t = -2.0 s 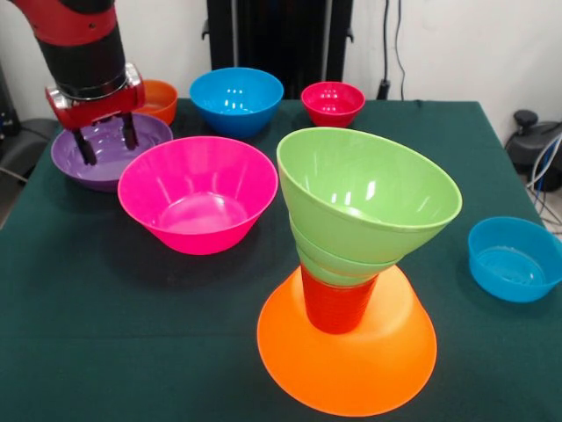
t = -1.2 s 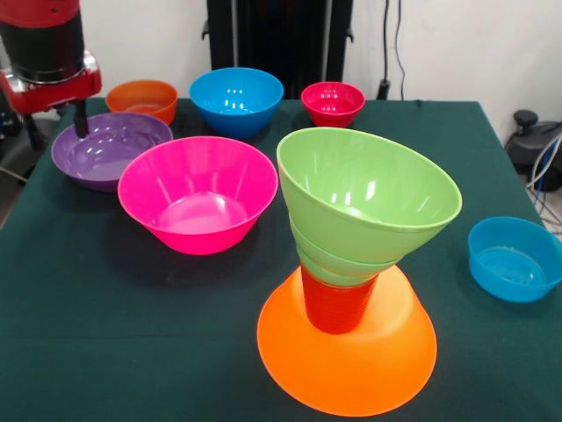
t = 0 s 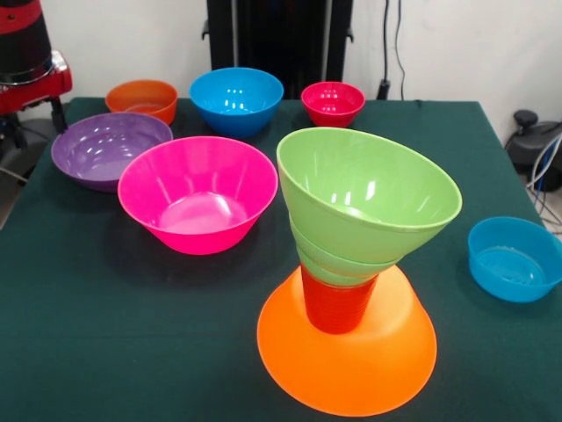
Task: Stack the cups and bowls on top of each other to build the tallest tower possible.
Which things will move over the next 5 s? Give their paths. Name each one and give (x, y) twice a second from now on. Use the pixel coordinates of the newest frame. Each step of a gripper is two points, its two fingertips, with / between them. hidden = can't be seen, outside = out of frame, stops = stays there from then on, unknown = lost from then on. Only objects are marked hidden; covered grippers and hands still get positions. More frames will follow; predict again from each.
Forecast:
gripper: (64, 134)/(35, 145) (76, 150)/(46, 163) (71, 161)/(40, 173) (88, 167)/(57, 179) (92, 168)/(62, 180) (97, 169)/(69, 181) (104, 176)/(77, 189) (105, 179)/(78, 192) (103, 177)/(76, 189) (88, 181)/(87, 182) (87, 181)/(86, 181)

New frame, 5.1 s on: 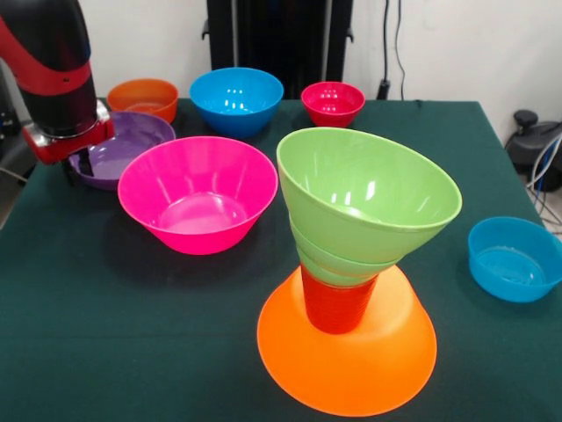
purple bowl: (116, 149) (102, 151) (80, 141) (68, 116) (63, 81) (72, 47) (92, 32) (138, 32) (197, 37) (247, 40) (284, 39)
large pink bowl: (198, 194) (197, 197) (196, 206) stops
gripper: (87, 181)/(86, 181) (63, 161)/(63, 161) (22, 133)/(22, 133) (2, 105)/(2, 105) outside outside outside outside outside outside outside

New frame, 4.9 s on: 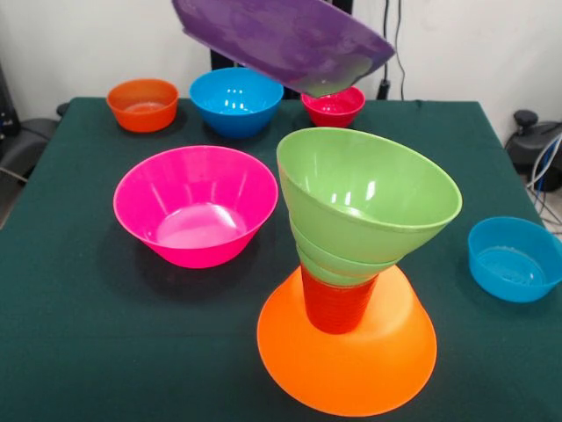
purple bowl: (281, 38) (310, 45) (337, 87) (363, 109) (380, 101) (385, 106) (374, 130) (366, 156) (374, 169) (376, 170) (370, 172)
gripper: outside outside (238, 38)/(238, 38) (270, 65)/(270, 65) (282, 50)/(282, 50) (285, 58)/(285, 58) (272, 92)/(272, 92) (268, 130)/(268, 130) (283, 145)/(283, 145) (282, 143)/(282, 143) (274, 144)/(274, 144)

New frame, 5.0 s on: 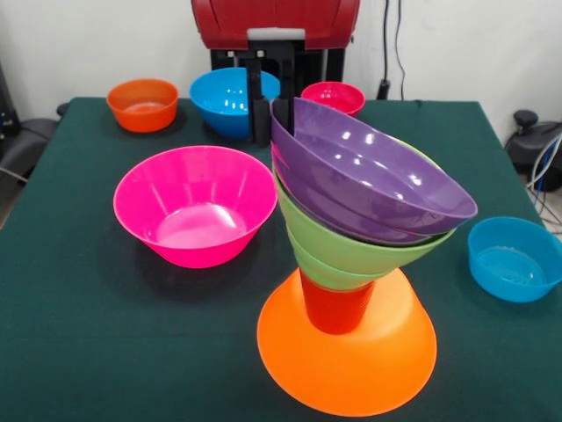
purple bowl: (370, 172) (370, 174) (386, 184) (406, 200) (385, 196) (350, 183) (347, 180) (367, 178) (373, 180) (376, 181) (391, 194)
light green bowl: (363, 209) (363, 210) (373, 212) (388, 219) (371, 214) (352, 207) (352, 205) (366, 202) (369, 202) (370, 202) (376, 209)
red ribbed cup: (336, 294) (336, 294) (342, 292) (349, 290) (346, 289) (340, 287) (339, 287) (346, 285) stops
gripper: (275, 143)/(275, 143) (275, 145)/(275, 145) (283, 154)/(283, 154) (307, 161)/(307, 161) (288, 159)/(288, 159) (255, 141)/(255, 141) (249, 132)/(249, 132) (271, 134)/(271, 134) (278, 136)/(278, 136) (280, 137)/(280, 137) (292, 153)/(292, 153)

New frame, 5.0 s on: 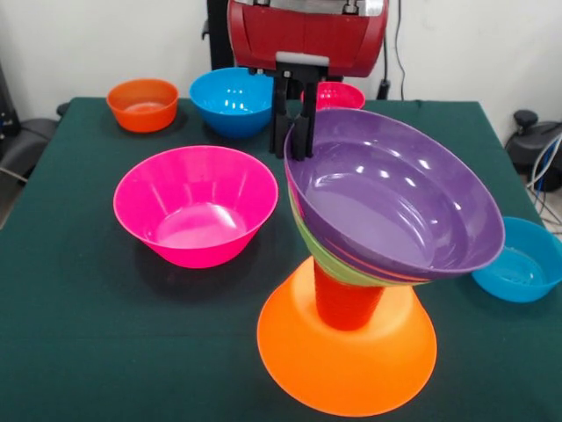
purple bowl: (393, 195) (400, 202) (398, 203) (398, 203) (397, 201) (395, 198) (391, 193) (388, 188) (387, 187) (387, 187) (381, 186)
gripper: (293, 157)/(293, 157) (298, 162)/(298, 162) (297, 163)/(297, 163) (296, 162)/(296, 162) (296, 162)/(296, 162) (295, 158)/(295, 158) (295, 150)/(295, 150) (296, 138)/(296, 138) (296, 138)/(296, 138) (296, 138)/(296, 138) (291, 137)/(291, 137)

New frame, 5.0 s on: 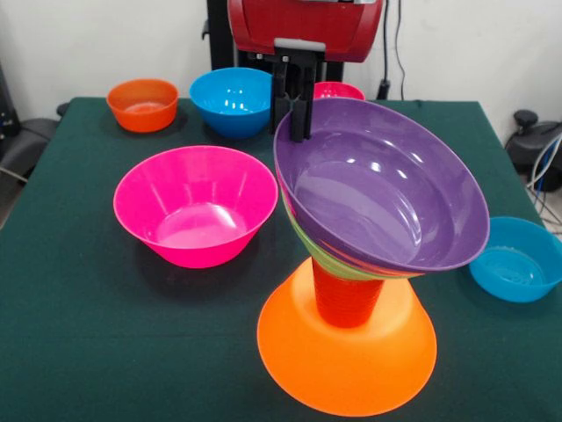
purple bowl: (381, 186) (378, 184) (378, 184) (378, 184) (378, 184) (378, 186) (371, 187) (357, 184) (346, 180) (337, 177) (335, 177)
light green bowl: (371, 202) (369, 200) (369, 200) (369, 200) (369, 200) (369, 201) (365, 202) (356, 200) (347, 197) (341, 196) (340, 198)
gripper: (291, 137)/(291, 137) (288, 136)/(288, 136) (288, 136)/(288, 136) (288, 136)/(288, 136) (288, 136)/(288, 136) (312, 145)/(265, 139) (312, 157)/(266, 151) (312, 158)/(266, 152) (310, 156)/(265, 150) (305, 148)/(260, 142) (293, 110)/(246, 102)

